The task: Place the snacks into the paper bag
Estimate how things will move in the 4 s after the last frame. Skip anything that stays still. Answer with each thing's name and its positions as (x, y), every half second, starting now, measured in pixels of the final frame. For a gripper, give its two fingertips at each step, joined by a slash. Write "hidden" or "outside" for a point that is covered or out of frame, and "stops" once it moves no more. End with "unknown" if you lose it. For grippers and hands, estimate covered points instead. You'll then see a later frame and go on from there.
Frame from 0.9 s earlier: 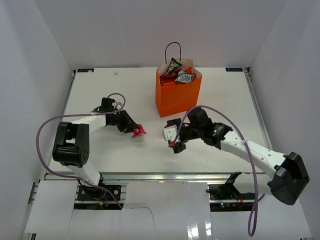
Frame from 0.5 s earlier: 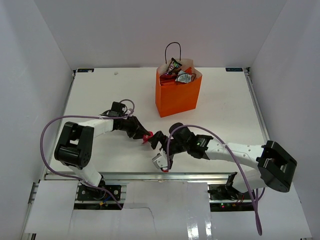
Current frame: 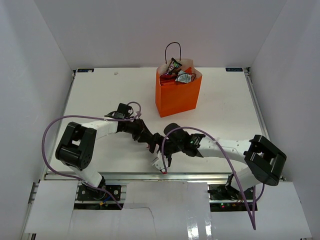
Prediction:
pink snack packet: (151, 143) (151, 143) (153, 139) (159, 75) (185, 49) (183, 65) stops
robot's left gripper: (154, 141)/(156, 139) (154, 141)/(156, 139) (149, 133)/(153, 128) (117, 100)/(129, 94) (109, 109)/(122, 103) (109, 111)/(122, 106) (109, 111)/(123, 106) (108, 110)/(122, 108) (108, 114)/(123, 112)
robot's right gripper: (156, 152)/(147, 142) (151, 144)/(148, 141) (151, 143)/(149, 140) (148, 94)/(148, 90) (182, 47)/(184, 45) (179, 63)/(185, 56) (184, 60)/(195, 49) (220, 90)/(235, 87) (230, 110)/(248, 111)

